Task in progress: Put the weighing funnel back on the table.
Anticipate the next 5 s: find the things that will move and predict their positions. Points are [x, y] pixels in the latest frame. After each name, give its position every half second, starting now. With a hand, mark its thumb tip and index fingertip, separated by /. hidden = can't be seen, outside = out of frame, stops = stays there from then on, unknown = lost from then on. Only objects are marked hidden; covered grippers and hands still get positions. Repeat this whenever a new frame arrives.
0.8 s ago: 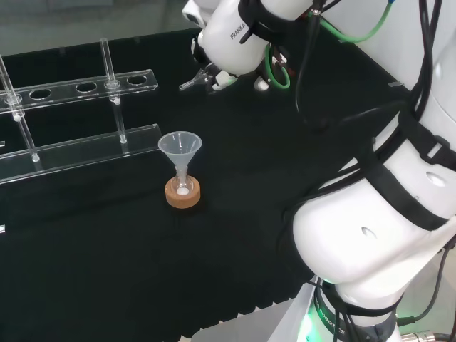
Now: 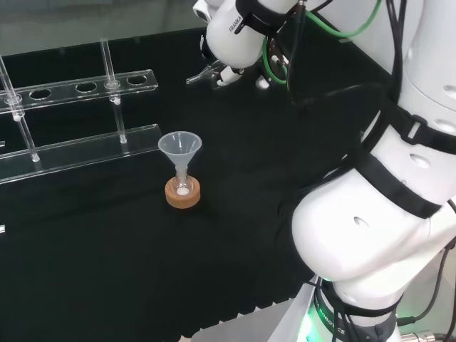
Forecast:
clear glass weighing funnel: [207, 73] [212, 75] [217, 77] [226, 84] [237, 99] [243, 111] [245, 120] [248, 127] [249, 130] stops
white robot hand: [215, 84]/[212, 63] [220, 86]/[217, 65] [225, 88]/[222, 68] [233, 95]/[230, 76] [244, 109]/[241, 90] [249, 121]/[247, 103] [251, 130]/[249, 112] [254, 136]/[252, 118] [254, 138]/[253, 121] [250, 138]/[250, 114] [245, 130]/[246, 99]

